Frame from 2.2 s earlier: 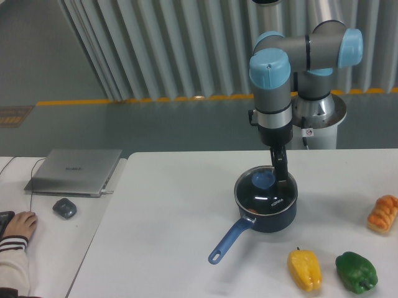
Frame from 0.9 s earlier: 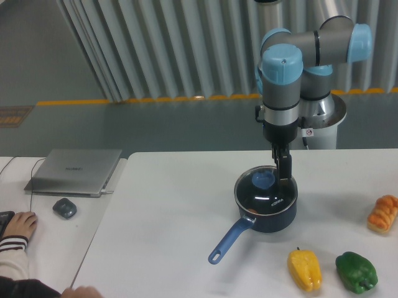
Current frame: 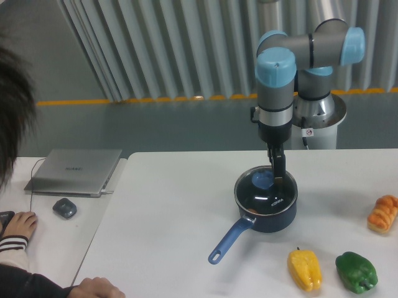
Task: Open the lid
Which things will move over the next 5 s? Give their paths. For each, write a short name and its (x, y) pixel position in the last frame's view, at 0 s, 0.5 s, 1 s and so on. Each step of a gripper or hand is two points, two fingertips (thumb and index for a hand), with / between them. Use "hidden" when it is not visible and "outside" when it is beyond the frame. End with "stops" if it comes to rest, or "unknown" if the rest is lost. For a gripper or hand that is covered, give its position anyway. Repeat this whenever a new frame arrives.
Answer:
robot gripper: (280, 183)/(275, 169) (273, 184)/(269, 171) (280, 175)/(275, 163) (282, 170)/(277, 158) (281, 171)/(277, 158) (282, 169)/(279, 157) (280, 164)/(279, 152) (276, 163)/(276, 151) (272, 168)/(271, 156) (270, 178)/(267, 165) (270, 182)/(266, 169)
human hand (black sleeve) on the right: (103, 297)/(123, 296) (100, 297)/(117, 295) (100, 297)/(117, 295) (115, 295)/(125, 290) (127, 295)/(139, 291) outside outside outside outside outside outside

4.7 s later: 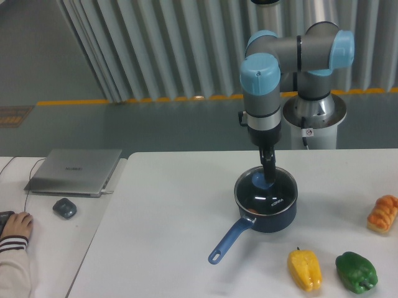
glass lid with blue knob: (266, 189) (266, 189) (266, 189) (266, 189) (266, 189) (276, 193) (300, 200) (317, 205) (327, 208) stops
dark blue saucepan: (262, 204) (262, 204) (262, 204) (262, 204) (262, 204) (272, 207) (295, 215) (311, 220) (320, 223) stops
yellow bell pepper: (305, 270) (305, 270) (305, 270) (305, 270) (305, 270) (305, 270) (305, 270) (305, 270) (305, 270) (305, 270) (242, 258)
brown egg: (251, 215) (251, 215) (251, 215) (251, 215) (251, 215) (262, 216) (286, 219) (299, 221) hidden (335, 211) (337, 213)
robot gripper: (271, 183)/(266, 169) (270, 181)/(266, 169) (269, 180)/(266, 168) (269, 180)/(266, 167) (269, 179)/(266, 167) (269, 179)/(265, 166) (268, 178)/(265, 166) (274, 179)/(271, 166) (289, 181)/(285, 168) (310, 189)/(305, 175) (326, 198)/(321, 184)
human hand (black sleeve) on the right: outside outside outside outside outside (207, 258)/(212, 263) (241, 254)/(242, 252) (257, 250)/(258, 248) (251, 246)/(255, 254) (293, 260)/(309, 262) (237, 249)/(251, 246)

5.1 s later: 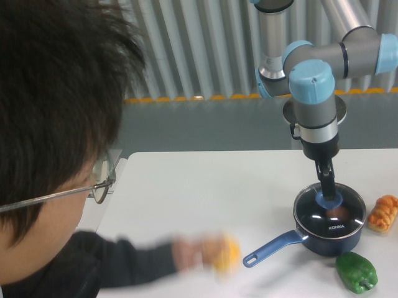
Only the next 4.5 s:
glass lid with blue knob: (330, 209) (330, 210) (330, 210) (330, 210) (330, 211) (329, 213) (325, 210) (314, 203) (303, 195) (293, 190)
yellow bell pepper: (225, 255) (239, 231) (252, 210) stops
robot gripper: (330, 200)/(325, 186) (332, 207)/(326, 192) (333, 214)/(327, 197) (334, 219)/(328, 200) (333, 220)/(327, 201) (330, 214)/(325, 199) (327, 209)/(323, 196) (318, 201)/(314, 188) (309, 193)/(305, 179) (299, 190)/(296, 175)
human hand (black sleeve) on the right: (218, 245)/(231, 240) (202, 250)/(214, 250) (188, 253)/(199, 259) outside outside outside outside outside outside outside

